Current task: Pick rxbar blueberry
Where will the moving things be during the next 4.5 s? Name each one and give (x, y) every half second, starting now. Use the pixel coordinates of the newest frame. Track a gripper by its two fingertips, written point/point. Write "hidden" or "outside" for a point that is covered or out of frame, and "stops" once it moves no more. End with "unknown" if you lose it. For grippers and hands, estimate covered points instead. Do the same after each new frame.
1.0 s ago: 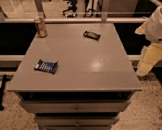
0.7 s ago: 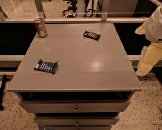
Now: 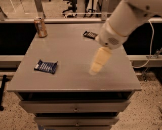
blue snack bar: (46, 67) (46, 67) (46, 67) (46, 67) (46, 67) (46, 67) (46, 67) (46, 67) (46, 67) (46, 62)
robot gripper: (93, 73)/(96, 38) (75, 73)/(82, 41) (64, 75)/(73, 44) (50, 77)/(59, 49) (37, 79)/(47, 54) (36, 78)/(46, 55) (37, 76)/(46, 56) (38, 73)/(44, 58) (39, 70)/(43, 60) (39, 66)/(43, 56)

